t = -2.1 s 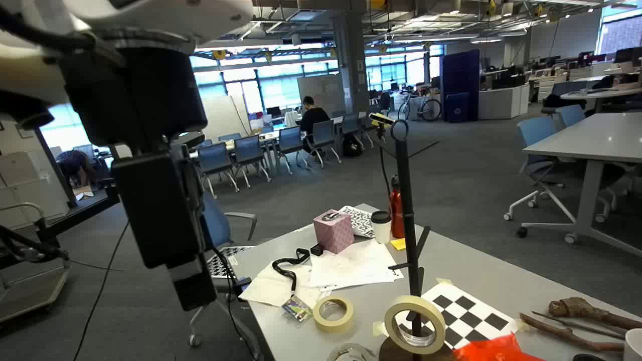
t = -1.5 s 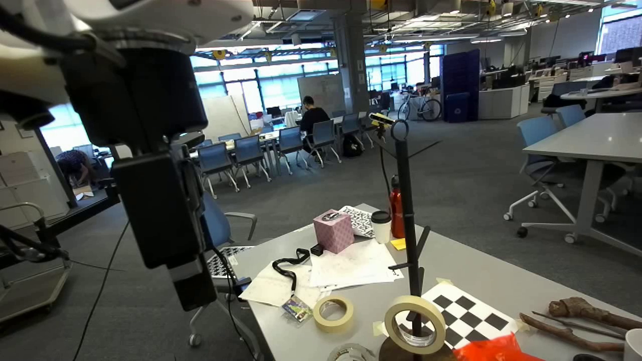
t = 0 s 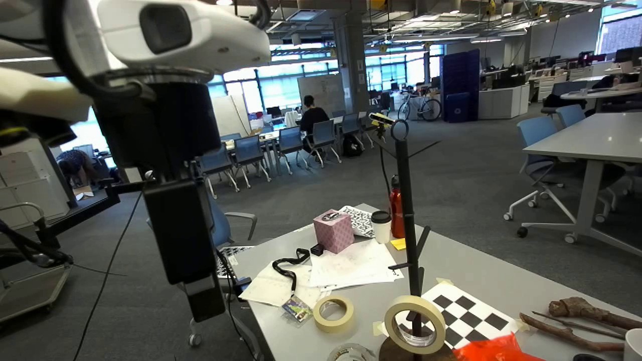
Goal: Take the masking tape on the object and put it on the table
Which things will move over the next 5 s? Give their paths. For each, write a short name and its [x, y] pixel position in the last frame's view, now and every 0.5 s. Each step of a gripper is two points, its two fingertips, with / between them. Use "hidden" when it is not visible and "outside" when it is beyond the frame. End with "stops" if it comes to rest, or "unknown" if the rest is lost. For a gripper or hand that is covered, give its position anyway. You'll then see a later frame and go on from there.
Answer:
gripper: [210, 314]/[206, 265] [229, 316]/[217, 275] [267, 290]/[250, 259] [285, 283]/[266, 258] [285, 282]/[267, 257] [284, 289]/[266, 262] [299, 295]/[282, 269] [314, 299]/[302, 272] [331, 305]/[321, 278] [334, 303]/[323, 278] [332, 316]/[325, 288]

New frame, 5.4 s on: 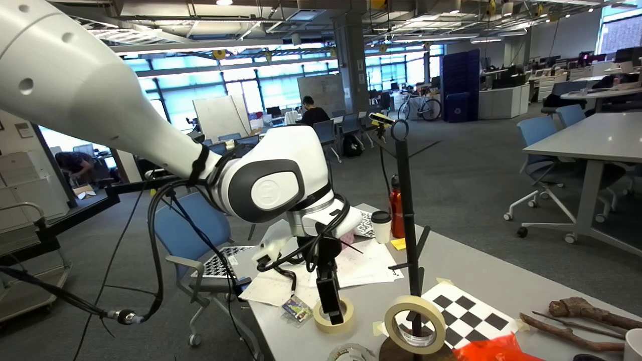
gripper: [337, 321]/[335, 291] [350, 317]/[350, 286] [364, 315]/[366, 283] [374, 318]/[376, 287] [383, 321]/[384, 291] [392, 326]/[392, 296] [396, 324]/[396, 306] [397, 320]/[397, 310] [404, 322]/[404, 312] [407, 321]/[407, 312] [401, 323]/[401, 313]

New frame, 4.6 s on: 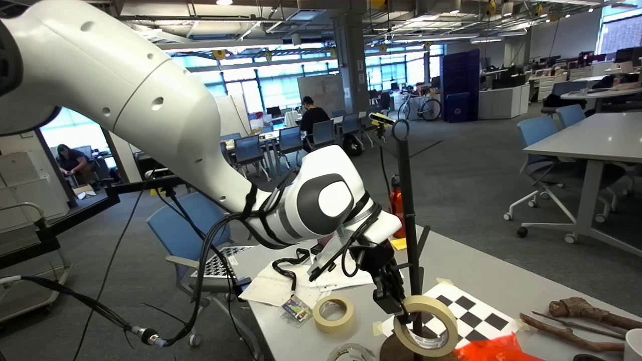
beige masking tape roll: [425, 326] [420, 328] [420, 327] [419, 330] [400, 335] [367, 326] [344, 312] [338, 293] [333, 279] [324, 270] [322, 273]
gripper: [406, 322]/[406, 312] [399, 323]/[400, 313] [398, 321]/[398, 311] [399, 325]/[400, 314] [380, 333]/[381, 321] [345, 324]/[347, 314] [327, 309]/[328, 299] [324, 291]/[324, 283] [321, 276]/[320, 268] [306, 270]/[305, 262] [313, 271]/[311, 263]

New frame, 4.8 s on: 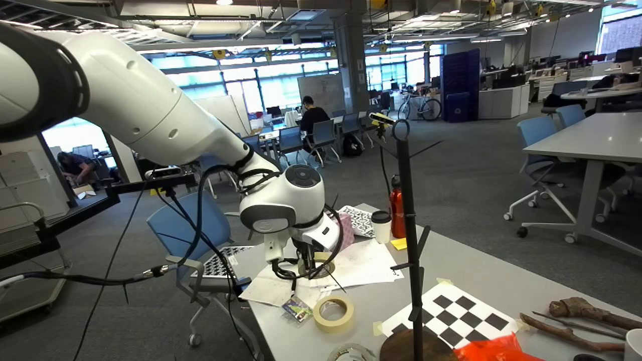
beige masking tape roll: [318, 265] [328, 285] [333, 297] [336, 308] [339, 316] [341, 323] stops
gripper: [308, 267]/[306, 259] [321, 284]/[318, 275] [328, 303]/[324, 290] [340, 315]/[328, 287] [347, 315]/[334, 287] [352, 309]/[340, 282] [344, 299]/[334, 273] [336, 282]/[326, 257] [324, 259]/[315, 235] [312, 251]/[303, 227] [309, 252]/[301, 228]

